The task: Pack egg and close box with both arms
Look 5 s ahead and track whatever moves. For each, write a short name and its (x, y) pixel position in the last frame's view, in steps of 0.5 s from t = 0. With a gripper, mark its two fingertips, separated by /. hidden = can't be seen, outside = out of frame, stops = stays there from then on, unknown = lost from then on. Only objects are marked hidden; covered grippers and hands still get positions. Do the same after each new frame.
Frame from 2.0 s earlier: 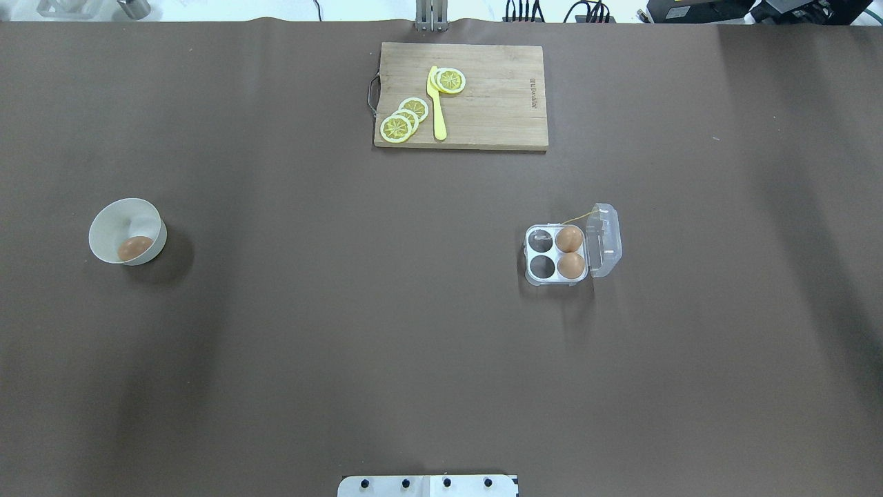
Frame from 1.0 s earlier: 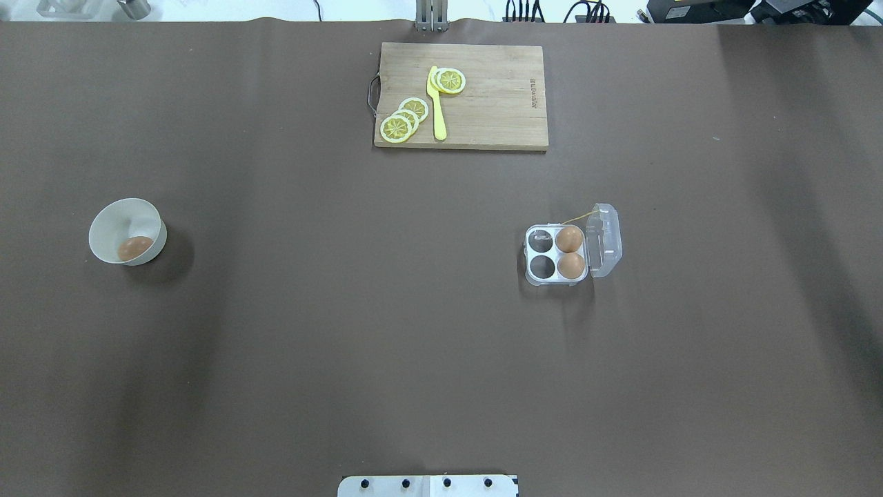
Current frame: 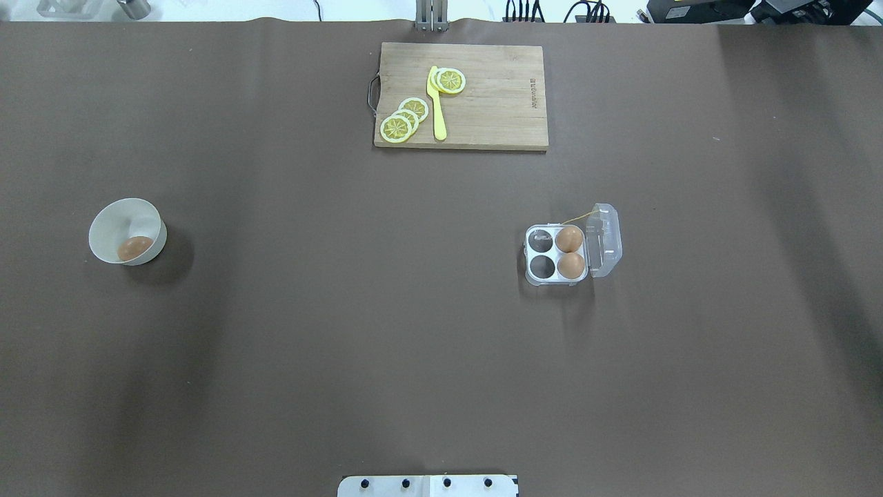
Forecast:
robot's left gripper: outside outside outside outside/(14, 134) (42, 177)/(95, 178) (63, 200)/(116, 192) (76, 212)/(127, 199) (101, 224)/(141, 212) (109, 232)/(147, 221) (113, 242)/(153, 230) (107, 250)/(148, 239)

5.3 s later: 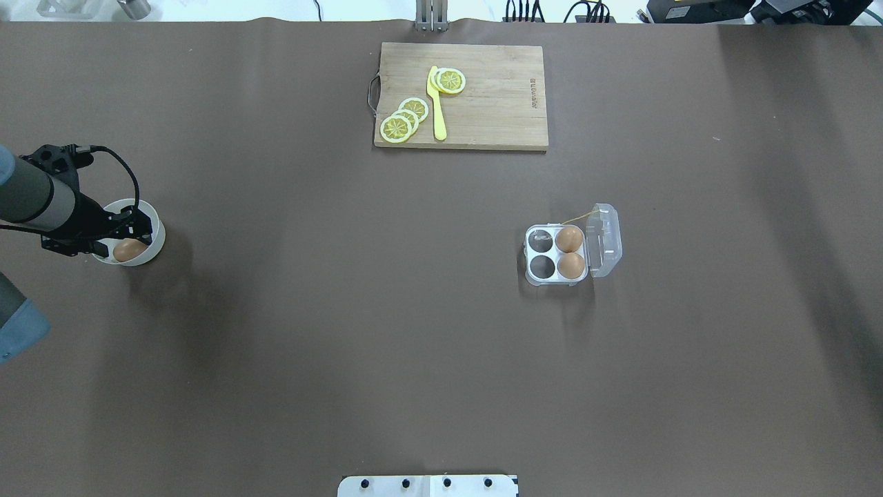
brown egg: (131, 250) (131, 254) (131, 258) (130, 260) (130, 260) (129, 256) (119, 232) (124, 205) (281, 187) (431, 214) (509, 236)
robot's left gripper: (110, 254)/(151, 243) (113, 257)/(153, 247) (115, 260)/(155, 250) (119, 261)/(154, 252) (118, 261)/(153, 252) (117, 257)/(152, 248) (97, 234)/(132, 223) (112, 202)/(145, 186) (268, 193)/(298, 171) (419, 221)/(447, 198) (502, 239)/(530, 217)

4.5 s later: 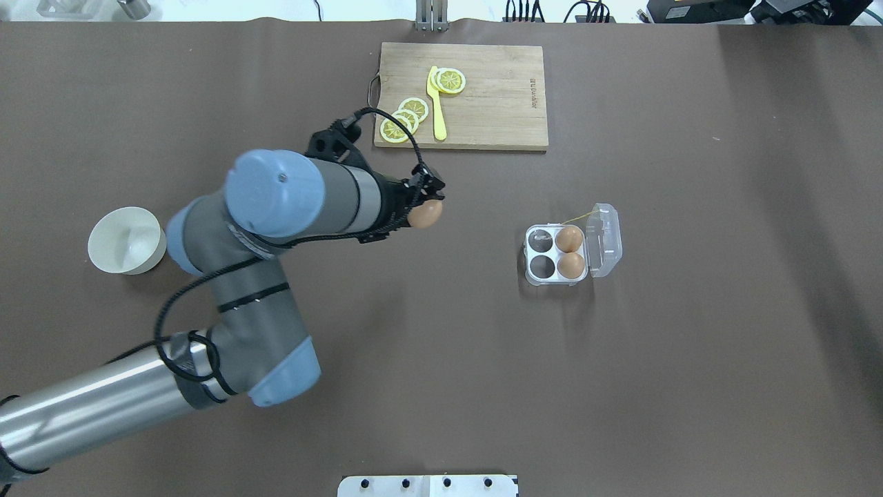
brown egg: (425, 213) (503, 234) hidden hidden hidden hidden hidden (541, 240) stops
robot's left gripper: (409, 219)/(437, 196) (497, 238)/(525, 216) (527, 236)/(556, 215) (528, 243)/(557, 222) (530, 254)/(559, 235) (530, 258)/(563, 237) (518, 238)/(559, 214) (447, 196)/(488, 171) (337, 171)/(390, 142) (293, 141)/(352, 105) (286, 140)/(344, 104)
robot's right gripper: outside outside outside outside outside outside outside (842, 156)/outside (782, 175)/(820, 178) (693, 226)/(696, 227) (647, 241)/(647, 241)

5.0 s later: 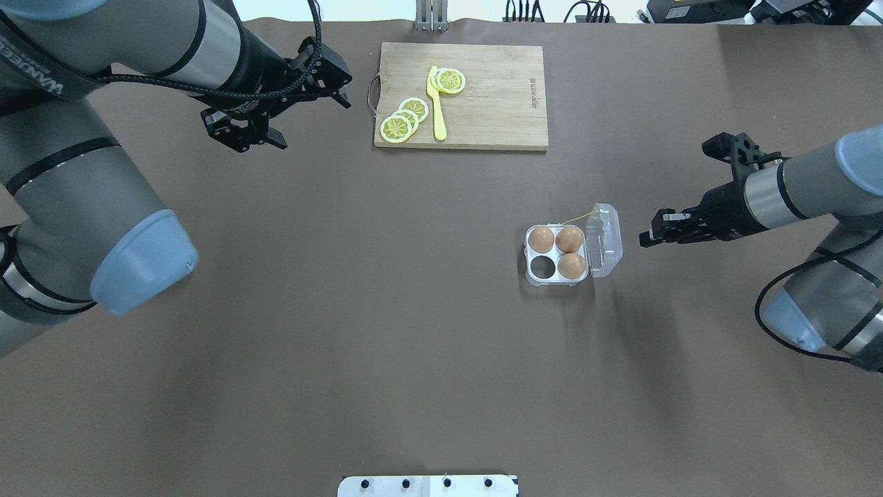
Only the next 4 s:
robot's left gripper: (286, 140)/(344, 104) (281, 140)/(338, 103) (255, 147)/(312, 115) (142, 131)/(205, 118) outside/(32, 96) outside outside outside outside
robot's right gripper: (643, 240)/(643, 240) (550, 242)/(550, 242) (508, 218)/(514, 221) (574, 113)/(617, 134) (729, 73)/(787, 72) outside outside outside outside

